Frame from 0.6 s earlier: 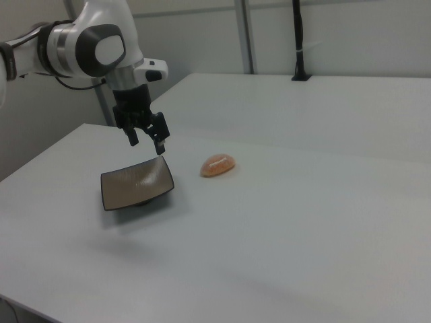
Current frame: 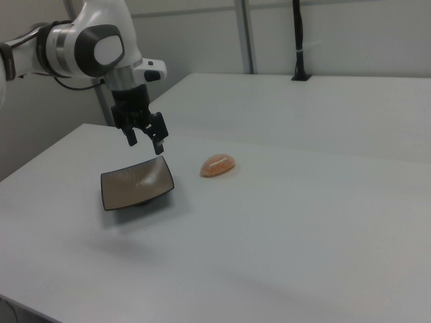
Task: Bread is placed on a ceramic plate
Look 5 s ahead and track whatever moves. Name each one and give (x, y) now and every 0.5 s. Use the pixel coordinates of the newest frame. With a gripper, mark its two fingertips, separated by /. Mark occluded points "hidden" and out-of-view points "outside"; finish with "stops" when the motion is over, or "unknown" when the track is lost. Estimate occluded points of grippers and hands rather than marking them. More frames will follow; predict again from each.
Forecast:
bread roll: (218, 166) (218, 166) (218, 166) (218, 166) (218, 166) (218, 166) (218, 166) (216, 163) (207, 154) (198, 144) (161, 159)
gripper: (160, 153)/(136, 145) (160, 153)/(136, 146) (167, 151)/(145, 142) (189, 145)/(177, 129) (211, 149)/(203, 132) (221, 167)/(213, 151) (220, 171)/(212, 155) (218, 168)/(214, 160) (219, 163)/(216, 155) (204, 144)/(200, 137) (161, 159)/(156, 153)

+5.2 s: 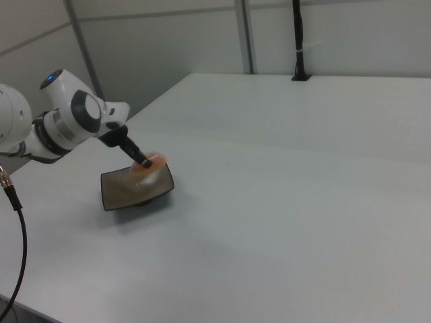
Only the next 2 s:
bread roll: (148, 165) (142, 179) (138, 188) stops
gripper: (150, 164)/(145, 158) (139, 184)/(132, 177) (141, 181)/(130, 169) (143, 175)/(126, 169) (146, 161)/(122, 157)

